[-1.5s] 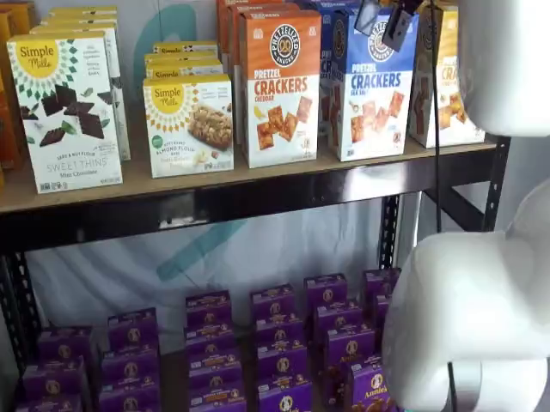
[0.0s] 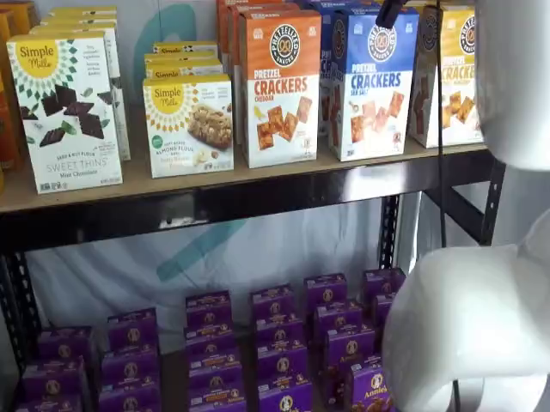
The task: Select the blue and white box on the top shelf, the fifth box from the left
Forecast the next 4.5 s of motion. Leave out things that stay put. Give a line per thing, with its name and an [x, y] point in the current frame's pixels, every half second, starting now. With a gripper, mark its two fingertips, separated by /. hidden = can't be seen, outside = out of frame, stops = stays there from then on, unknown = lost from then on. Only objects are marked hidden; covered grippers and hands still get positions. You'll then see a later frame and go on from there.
blue and white pretzel crackers box: [373, 84] [373, 84] [373, 84] [373, 84] [374, 85] [376, 85] [378, 86] [379, 86] [382, 88] [393, 108]
robot gripper: [384, 27]/[361, 12] [383, 31]/[362, 17] [383, 36]/[362, 21] [383, 42]/[367, 28] [388, 44]/[374, 33] [387, 47]/[375, 37] [387, 49]/[377, 39] [388, 50]/[377, 39] [391, 48]/[381, 38] [400, 66]/[390, 56]

